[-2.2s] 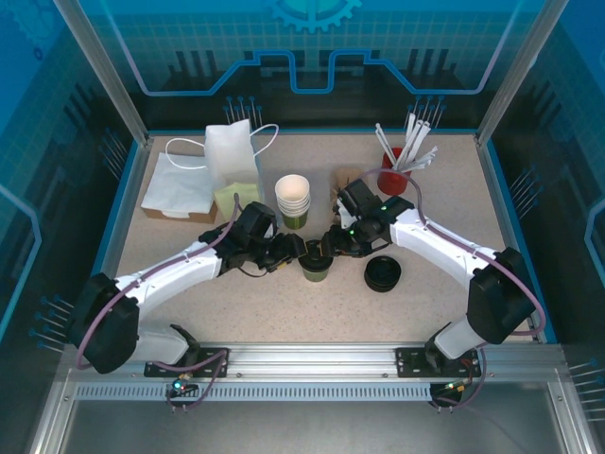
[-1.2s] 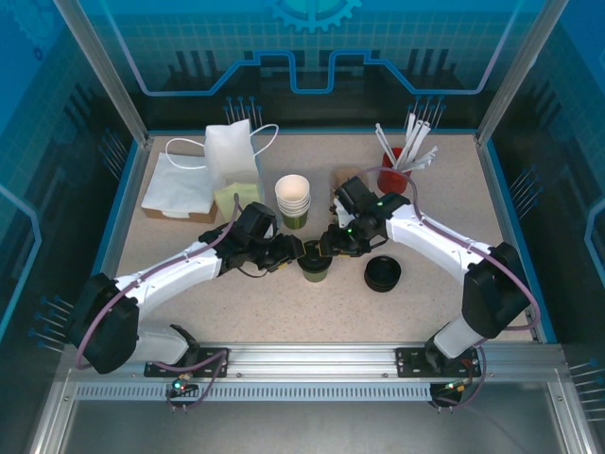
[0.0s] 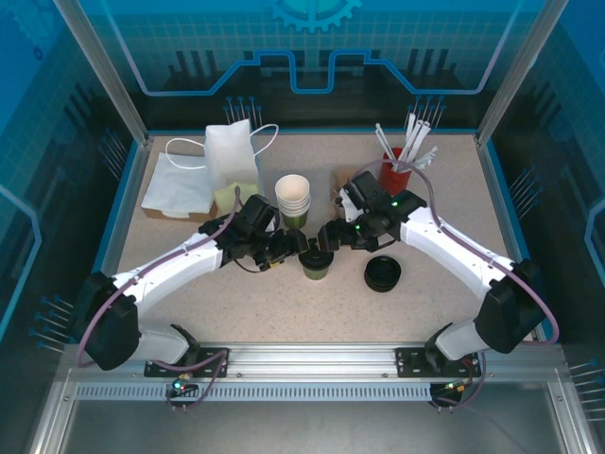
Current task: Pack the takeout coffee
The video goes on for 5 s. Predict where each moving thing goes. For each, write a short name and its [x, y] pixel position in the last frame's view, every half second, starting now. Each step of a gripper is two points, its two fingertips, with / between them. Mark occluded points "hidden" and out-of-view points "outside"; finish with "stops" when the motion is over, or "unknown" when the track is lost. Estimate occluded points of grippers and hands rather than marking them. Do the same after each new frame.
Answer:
green coffee cup with black lid: [316, 261] [316, 261] [316, 261] [316, 261] [316, 261] [316, 261] [342, 253] [387, 239] [418, 222] [423, 214] [422, 213]
robot's left gripper: [283, 260]/[304, 249] [243, 239]/[272, 227] [220, 253]/[248, 239] stops
robot's right gripper: [324, 245]/[348, 245] [314, 251]/[346, 239] [304, 259]/[334, 242] [302, 262]/[332, 246] [301, 265]/[331, 248] [302, 268]/[330, 251] [311, 267]/[338, 252] [372, 240]/[404, 236] [407, 218]/[439, 219] [411, 210]/[440, 213] [408, 210]/[436, 214]

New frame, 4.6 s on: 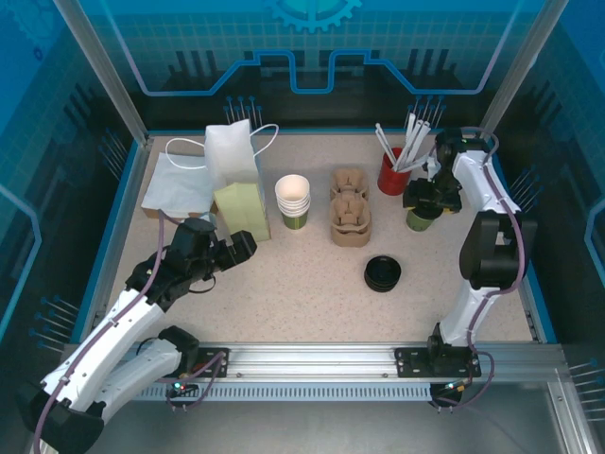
robot's left gripper: [221, 256]/[250, 242] [221, 255]/[250, 241] [221, 255]/[250, 241] [221, 253]/[250, 239] [222, 250]/[251, 237] [225, 250]/[254, 236] [225, 250]/[254, 236] [217, 215]/[251, 204] [177, 175]/[214, 163] [186, 171]/[214, 166] [195, 168]/[211, 166]
robot's right gripper: [409, 209]/[438, 212] [407, 210]/[437, 214] [408, 205]/[440, 209] [412, 199]/[445, 205] [393, 216]/[417, 224] [367, 226]/[389, 233] [359, 216]/[380, 223] [357, 209]/[379, 216] stops

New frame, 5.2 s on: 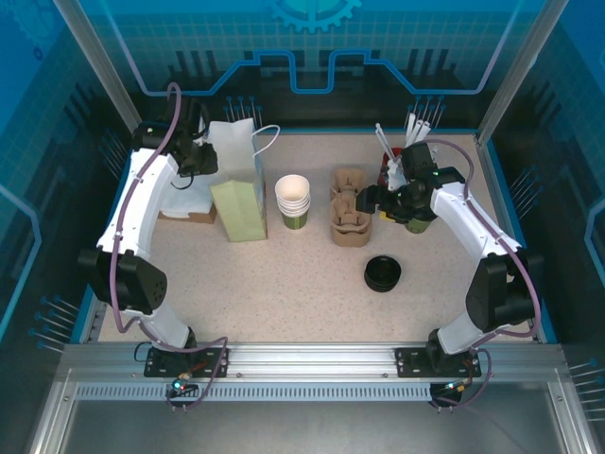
green paper bag with white handles: [237, 181] [236, 183] [226, 191] [248, 224] [259, 240] stops
brown pulp cup carrier: [350, 201] [350, 201] [350, 201] [350, 201] [350, 201] [350, 201] [350, 201] [352, 196] [360, 172] [364, 141] [358, 131]
robot's left gripper: [197, 168]/[209, 166] [204, 167]/[205, 167] [195, 182]/[195, 182] [212, 217]/[212, 217] [230, 228]/[232, 227] [218, 225]/[238, 217] [210, 213]/[230, 205] [211, 212]/[231, 205] [233, 192]/[247, 185] [279, 166]/[290, 163] [311, 157]/[323, 155]
robot's right gripper: [358, 209]/[379, 216] [358, 210]/[379, 217] [359, 209]/[381, 216] [360, 209]/[382, 216] [360, 210]/[382, 217] [356, 214]/[378, 219] [358, 216]/[370, 219] [362, 215]/[364, 215] [372, 198]/[373, 198] [377, 173]/[378, 173] [372, 167]/[373, 167]

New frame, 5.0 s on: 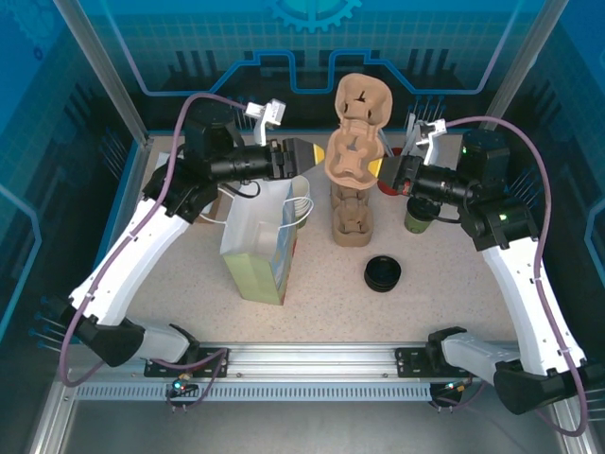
brown pulp cup carrier: [358, 131] [350, 131] [351, 136] [353, 152] [355, 168] [356, 180] [355, 180] [355, 179] [354, 179] [354, 184] [361, 187]
robot's left gripper: [311, 157]/[323, 155] [326, 158]/[331, 156] [326, 162]/[327, 162] [325, 186]/[326, 186] [329, 205]/[329, 205] [332, 204]/[333, 204] [332, 204]/[333, 204] [333, 203]/[333, 203] [331, 202]/[335, 204] [308, 200]/[325, 207] [222, 200]/[249, 201]
robot's right gripper: [372, 167]/[372, 167] [364, 167]/[365, 167] [364, 168]/[370, 169] [381, 185]/[406, 168] [373, 194]/[395, 158] [361, 196]/[375, 160] [353, 194]/[365, 162] [349, 190]/[357, 166] [349, 186]/[354, 172] [350, 190]/[355, 177] [358, 192]/[364, 179]

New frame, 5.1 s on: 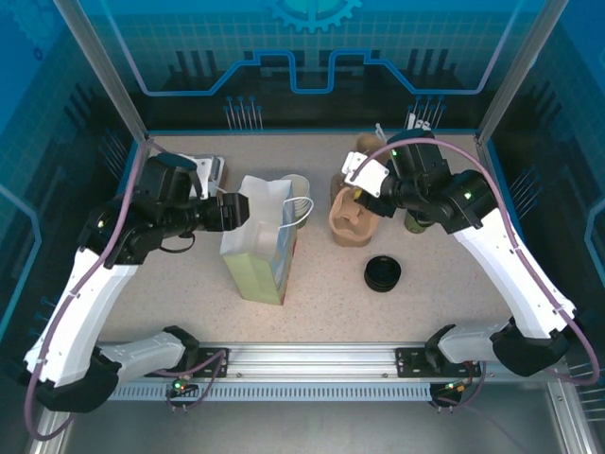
green paper bag with white handles: [260, 240] [260, 240] [262, 240] [275, 241] [291, 243] [303, 245] stops
brown pulp cup carrier: [362, 187] [367, 192] [369, 193] [358, 191] [333, 193] [314, 204] [306, 211] [310, 214] [315, 217] [317, 223] [316, 233]
robot's left gripper: [218, 206]/[245, 206] [217, 222]/[239, 222] [226, 224]/[233, 225] [242, 225]/[245, 225] [265, 225]/[267, 225] [277, 223]/[280, 223] stops
robot's right gripper: [359, 193]/[364, 180] [363, 196]/[369, 183] [365, 197]/[371, 184] [355, 194]/[362, 181] [330, 191]/[334, 181] [311, 205]/[314, 199] [302, 210]/[306, 207] [310, 210]/[314, 206] [317, 215]/[322, 211] [318, 220]/[323, 215] [317, 233]/[322, 225]

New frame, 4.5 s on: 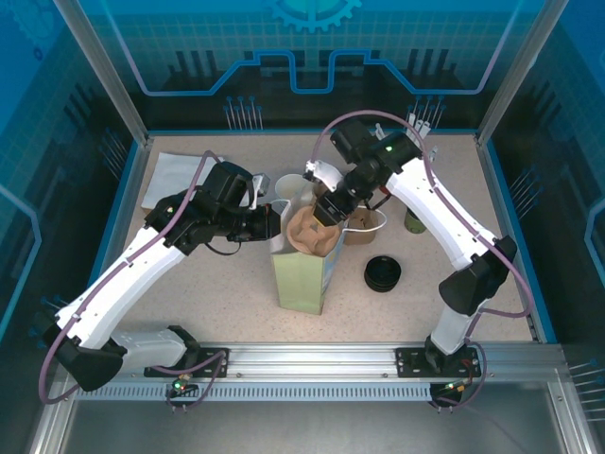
brown pulp cup carrier: [317, 223] [316, 234] [316, 241] [317, 243] [318, 247] [320, 252] [320, 256] [320, 260] [318, 263] stops
robot's right gripper: [318, 221]/[323, 215] [317, 234]/[321, 226] [316, 241]/[320, 232] [317, 245]/[321, 237] [318, 252]/[322, 243] [321, 258]/[324, 250] [322, 263]/[326, 255] [324, 269]/[327, 260] [326, 273]/[330, 263] [325, 276]/[331, 261] [318, 273]/[326, 252]

